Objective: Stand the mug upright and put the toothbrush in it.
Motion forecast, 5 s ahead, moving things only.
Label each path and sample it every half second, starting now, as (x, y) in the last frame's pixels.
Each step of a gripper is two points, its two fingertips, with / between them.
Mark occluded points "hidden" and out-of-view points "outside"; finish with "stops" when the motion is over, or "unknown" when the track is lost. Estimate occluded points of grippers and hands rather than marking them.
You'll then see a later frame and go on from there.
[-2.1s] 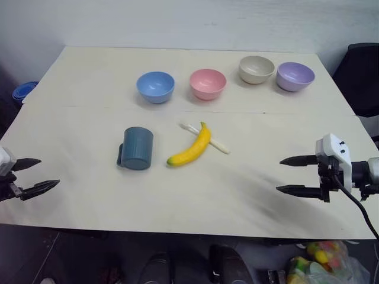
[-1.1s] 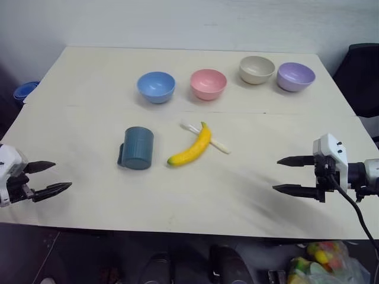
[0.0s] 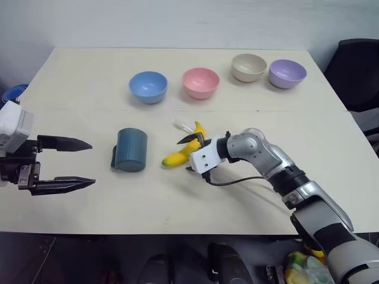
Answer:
yellow banana: (187, 150) (187, 150) (199, 146) (262, 136) (313, 166) hidden (323, 177) (325, 178) (328, 179) stops
teal mug: (129, 151) (129, 151) (130, 150) (136, 149) (136, 149) (137, 148) (139, 147) (139, 147) (140, 146) (141, 144) (144, 147)
white toothbrush: (198, 137) (199, 137) (201, 134) (207, 133) (207, 133) (209, 133) (210, 133) (211, 133) (213, 134) stops
left gripper: (92, 147)/(96, 180) (92, 146)/(97, 180) (100, 144)/(105, 178) (137, 146)/(138, 181) (162, 144)/(160, 179) (140, 138)/(142, 171) (105, 138)/(120, 154) (104, 147)/(117, 149) (120, 150)/(125, 149) (130, 148)/(131, 146) (132, 150)/(133, 148)
right gripper: (176, 144)/(185, 168) (177, 150)/(182, 163) (189, 147)/(192, 158) (250, 134)/(248, 145) (310, 153)/(295, 167) (265, 142)/(248, 162) (227, 145)/(224, 175) (227, 146)/(230, 183) (228, 142)/(230, 180) (228, 141)/(229, 179) (231, 140)/(230, 177)

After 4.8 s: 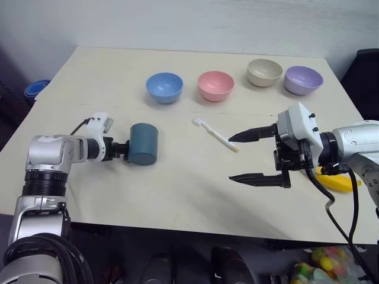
yellow banana: (330, 179) (330, 179) hidden hidden hidden (317, 169) (315, 168) (313, 168) (310, 166) stops
teal mug: (142, 144) (147, 151) (180, 126) (177, 146) (171, 157) (162, 158) (159, 158) (157, 159) stops
white toothbrush: (215, 134) (215, 134) (215, 134) (215, 134) (215, 134) (207, 133) (205, 133) (203, 132) (176, 98) (122, 121) (126, 149)
left gripper: (131, 149)/(131, 147) (134, 151)/(135, 149) (160, 111)/(163, 112) (158, 131)/(160, 133) (131, 148)/(156, 162) (105, 150)/(111, 183) (101, 146)/(107, 178) (97, 141)/(103, 174) (81, 140)/(89, 170) (83, 140)/(91, 169) (84, 138)/(93, 166)
right gripper: (228, 140)/(229, 177) (235, 140)/(233, 176) (240, 133)/(227, 160) (238, 140)/(226, 166) (233, 141)/(223, 166) (216, 131)/(201, 147) (212, 132)/(202, 143) (208, 133)/(202, 139) (187, 110)/(181, 115) (135, 128)/(130, 135) (136, 133)/(126, 149)

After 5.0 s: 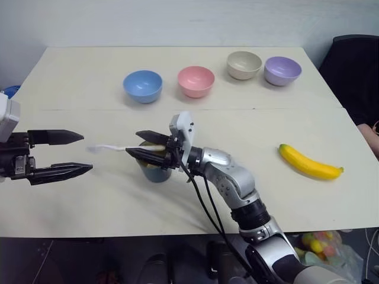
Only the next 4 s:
yellow banana: (310, 166) (314, 169) (319, 173) (322, 175) stops
teal mug: (156, 159) (160, 159) (164, 158) (168, 157) stops
white toothbrush: (126, 149) (125, 153) (125, 158) (124, 162) (120, 161) (115, 160) (117, 150) (154, 120) (184, 102)
left gripper: (84, 138)/(93, 166) (96, 145)/(107, 160) (107, 153)/(121, 154) (116, 156)/(130, 148) (112, 154)/(123, 149) (108, 152)/(115, 150) (110, 141)/(115, 141) (151, 115)/(156, 117) (183, 101)/(188, 105)
right gripper: (136, 133)/(126, 149) (174, 137)/(170, 162) (212, 140)/(214, 174) (242, 140)/(248, 182) (242, 142)/(245, 184) (242, 144)/(243, 186) (242, 144)/(240, 185) (246, 142)/(240, 181) (252, 139)/(243, 176)

